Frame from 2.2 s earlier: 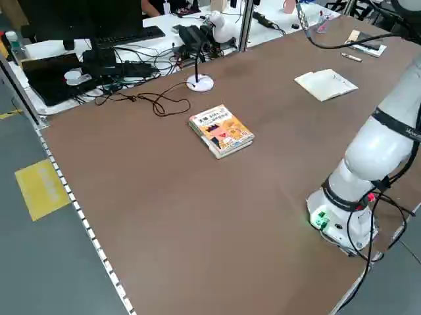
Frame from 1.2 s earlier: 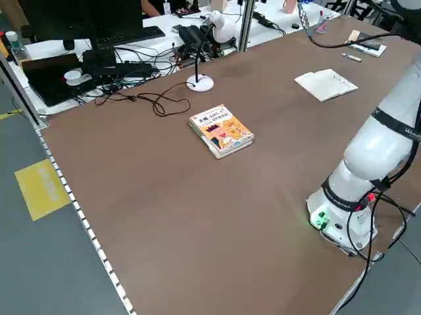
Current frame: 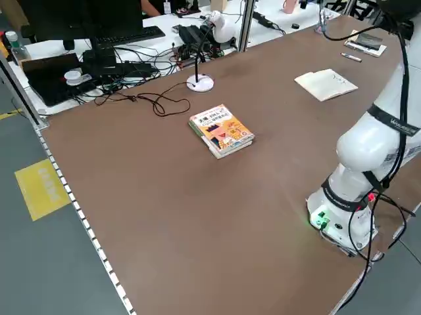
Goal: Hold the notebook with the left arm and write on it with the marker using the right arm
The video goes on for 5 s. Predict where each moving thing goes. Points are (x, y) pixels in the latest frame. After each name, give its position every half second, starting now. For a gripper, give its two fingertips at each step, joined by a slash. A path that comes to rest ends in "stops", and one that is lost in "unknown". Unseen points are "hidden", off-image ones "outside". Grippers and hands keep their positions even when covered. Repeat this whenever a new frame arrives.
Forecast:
left gripper: (303, 9)/(305, 8) (304, 21)/(306, 20) (307, 34)/(309, 32) (311, 45)/(313, 43) (311, 55)/(313, 54) (308, 65)/(310, 63) (305, 74)/(307, 73) (307, 79)/(309, 77) (309, 82)/(311, 81) (306, 84)/(308, 83) (303, 86)/(305, 84)

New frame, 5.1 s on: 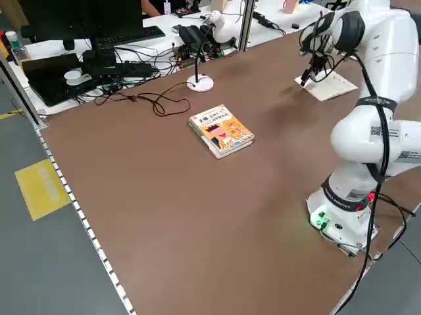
right gripper: outside outside outside outside outside outside outside outside (356, 31)/(366, 25) (354, 38)/(364, 32) (352, 46)/(363, 40)

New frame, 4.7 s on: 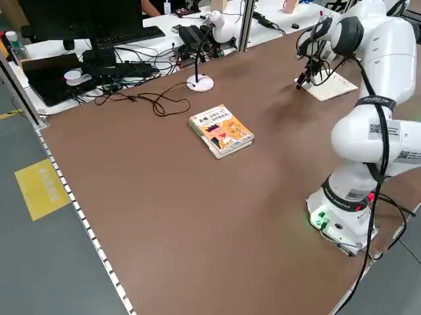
right gripper: (353, 43)/(363, 36) (352, 49)/(362, 42) (351, 55)/(361, 48) (350, 58)/(360, 52) (350, 61)/(360, 55) (352, 61)/(358, 56) (353, 60)/(357, 57) (353, 60)/(356, 57) (353, 58)/(356, 55) (354, 53)/(356, 50) (354, 48)/(356, 45)

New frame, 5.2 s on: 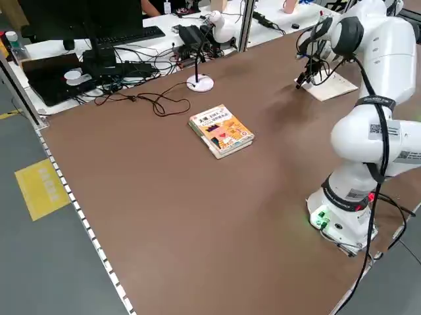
right gripper: (354, 46)/(357, 43) (353, 45)/(356, 42) (353, 46)/(356, 43) (353, 47)/(355, 45) (352, 50)/(355, 47) (352, 54)/(354, 51) (353, 60)/(353, 57) (354, 66)/(352, 64) (355, 70)/(352, 68) stops

